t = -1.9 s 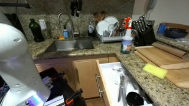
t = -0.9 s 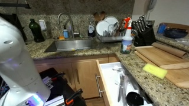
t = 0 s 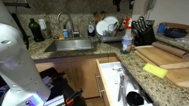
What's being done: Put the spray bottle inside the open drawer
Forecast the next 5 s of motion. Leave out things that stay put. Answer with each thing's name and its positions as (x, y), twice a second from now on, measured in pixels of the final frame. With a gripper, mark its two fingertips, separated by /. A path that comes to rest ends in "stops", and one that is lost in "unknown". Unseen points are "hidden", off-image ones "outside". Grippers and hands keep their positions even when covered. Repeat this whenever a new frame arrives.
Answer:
gripper: (131, 9)/(119, 12) (130, 11)/(118, 14) (128, 17)/(120, 18) (146, 10)/(137, 13) (146, 13)/(134, 14) (134, 12)/(123, 11) (136, 14)/(126, 13) (139, 22)/(129, 21) (138, 24)/(128, 23) (136, 24)/(127, 23) (134, 25)/(126, 24)

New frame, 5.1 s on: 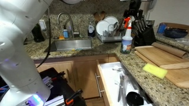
white spray bottle with red trigger: (127, 40) (127, 39) (127, 39) (127, 38) (129, 35) (130, 33) (127, 38) (123, 44) (120, 50) (119, 53) (119, 58)
gripper: (134, 25)/(125, 24) (132, 26)/(125, 25) (131, 26)/(128, 25) (132, 26)/(129, 25) (135, 16)/(132, 15) (136, 13)/(133, 13) (133, 26)/(130, 25) (125, 27)/(122, 27) (126, 35)/(124, 34) (125, 36)/(123, 35) (123, 43)/(121, 41)

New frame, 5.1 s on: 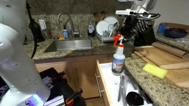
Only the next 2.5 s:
white spray bottle with red trigger: (118, 59) (119, 60) (119, 61) (117, 61) (116, 62) (114, 62)
gripper: (123, 43)/(121, 42) (124, 46)/(122, 44) (125, 46)/(123, 45) (125, 44)/(120, 41) (121, 31)/(115, 27) (125, 6)/(119, 1)

